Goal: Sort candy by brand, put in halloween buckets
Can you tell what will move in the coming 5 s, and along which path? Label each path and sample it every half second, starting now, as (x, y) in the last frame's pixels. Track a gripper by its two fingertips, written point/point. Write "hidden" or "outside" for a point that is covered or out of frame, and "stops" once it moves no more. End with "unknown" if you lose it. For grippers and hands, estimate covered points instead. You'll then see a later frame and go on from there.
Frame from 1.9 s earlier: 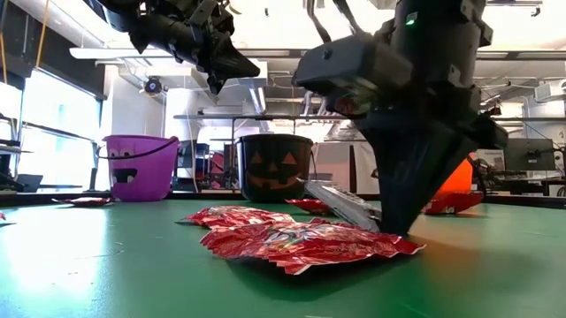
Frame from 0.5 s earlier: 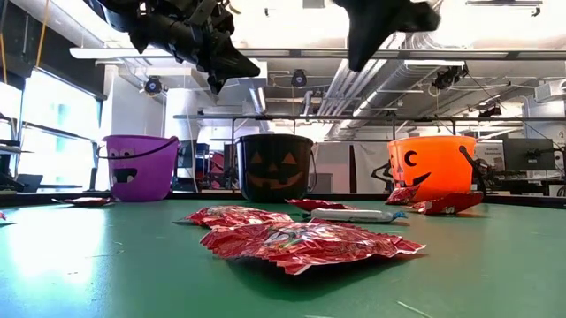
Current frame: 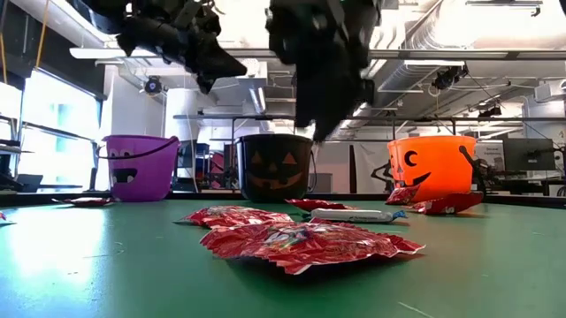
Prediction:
silver wrapped candy bar: (356, 216) (356, 216) (352, 216) (337, 215) (324, 215) stops
robot's left gripper: (248, 71)/(248, 71) (231, 76)/(231, 76) (229, 80)/(229, 80) (229, 80)/(229, 80) (229, 80)/(229, 80) (225, 76)/(225, 76) (223, 113)/(223, 113) (225, 115)/(225, 115) (245, 128)/(245, 128) (295, 183)/(295, 183) (290, 217)/(290, 217)
robot's right gripper: (302, 130)/(317, 142) (314, 210)/(325, 210) (308, 231)/(314, 230) (294, 218)/(294, 218) (297, 197)/(297, 197) (341, 148)/(341, 148) (320, 99)/(320, 99) (333, 106)/(334, 107) (349, 180)/(363, 187) (357, 186)/(376, 194) (348, 199)/(367, 206)

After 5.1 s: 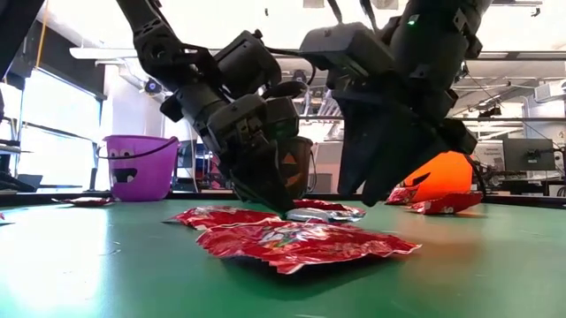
silver wrapped candy bar: (324, 216) (326, 216) (325, 216) (329, 211) (357, 187) (385, 137) (399, 100) (424, 102) (435, 133) hidden hidden
robot's left gripper: (290, 221)/(290, 221) (286, 234)/(286, 234) (284, 236)/(284, 236) (287, 233)/(287, 233) (296, 186)/(296, 186) (296, 99)/(296, 99) (272, 50)/(272, 50) (262, 55)/(262, 55) (261, 61)/(261, 61) (258, 71)/(258, 71) (250, 75)/(250, 75)
robot's right gripper: (345, 198)/(365, 206) (338, 197)/(382, 213) (299, 216)/(348, 239) (339, 237)/(341, 238) (379, 178)/(379, 178) (391, 104)/(391, 104) (404, 74)/(404, 74) (425, 81)/(425, 81) (429, 116)/(429, 116) (424, 146)/(424, 146) (416, 106)/(416, 106)

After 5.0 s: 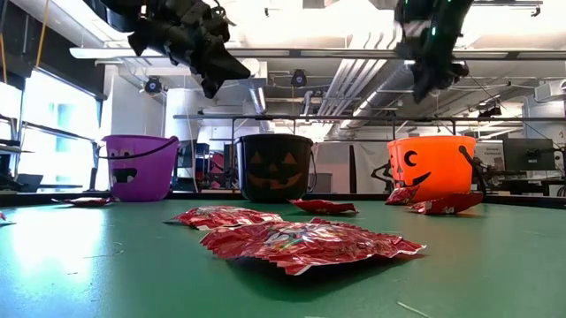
red Skittles packet: (322, 207) (322, 207) (322, 207) (322, 207) (321, 204) (298, 125) (309, 204) stops
robot's left gripper: (250, 75)/(250, 75) (245, 75)/(245, 75) (234, 89)/(234, 89) (232, 90)/(232, 90) (231, 93)/(231, 93) (244, 78)/(244, 78) (260, 48)/(260, 44) (259, 51)/(259, 44) (260, 49)/(260, 44) (272, 66)/(272, 65) (296, 98)/(298, 94)
robot's right gripper: (416, 106)/(416, 106) (379, 74)/(381, 78) (345, 118)/(354, 128) (331, 193)/(340, 192) (336, 210)/(336, 210) (312, 121)/(312, 121) (289, 85)/(289, 85) (302, 98)/(302, 98) (338, 101)/(338, 101) (383, 102)/(383, 102) (385, 107)/(385, 107)

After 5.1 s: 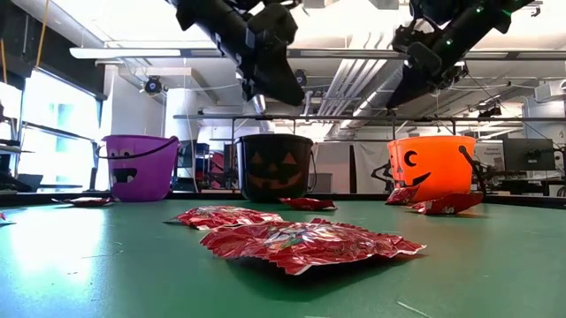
red Skittles packet: (309, 204) (309, 204) (309, 204) (309, 203) (309, 202) (322, 150) (287, 68) (214, 92) (161, 116) hidden hidden
robot's left gripper: (299, 104)/(301, 99) (296, 144)/(304, 136) (287, 156)/(294, 157) (294, 192)/(298, 199) (287, 206)/(288, 209) (303, 154)/(303, 154) (267, 75)/(267, 75) (196, 87)/(196, 87) (144, 108)/(144, 108) (127, 141)/(127, 141) (132, 144)/(136, 145)

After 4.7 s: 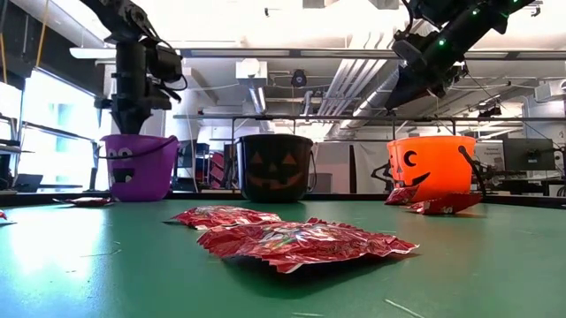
red Skittles packet: (1, 216) (1, 216) (1, 216) (1, 216) (1, 216) (1, 216) (1, 209) (84, 156) (180, 106) (174, 109) (153, 129)
robot's left gripper: (131, 145)/(131, 145) (134, 137)/(140, 137) (152, 79)/(155, 74) (72, 76)/(72, 75) outside outside outside (20, 163)/(21, 163) (185, 104)/(185, 104) (177, 105)/(177, 105) (143, 127)/(143, 127)

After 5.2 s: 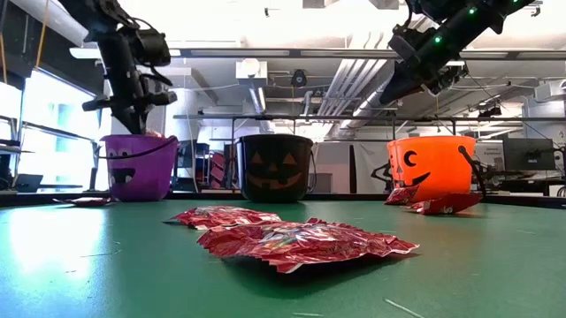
red Skittles packet: (447, 204) (447, 204) (447, 204) (447, 204) (447, 204) (447, 205) (442, 193) (425, 154) (389, 91) (371, 58) (357, 24)
robot's left gripper: (142, 139)/(142, 139) (142, 137)/(150, 136) (153, 114)/(162, 114) (210, 81)/(210, 81) (219, 75)/(219, 75) (220, 75)/(220, 75) (222, 74)/(222, 73) (228, 65)/(228, 65) (247, 41)/(248, 40) (285, 39)/(287, 27) (330, 21)/outside
robot's right gripper: (380, 102)/(380, 102) (379, 101)/(379, 101) (382, 104)/(382, 104) (434, 127)/(439, 133) (446, 177)/(435, 171) (441, 210)/(433, 206) (445, 211)/(445, 210) (414, 136)/(414, 136) (377, 70)/(377, 70) (358, 33)/(358, 33) (349, 1)/(349, 1)

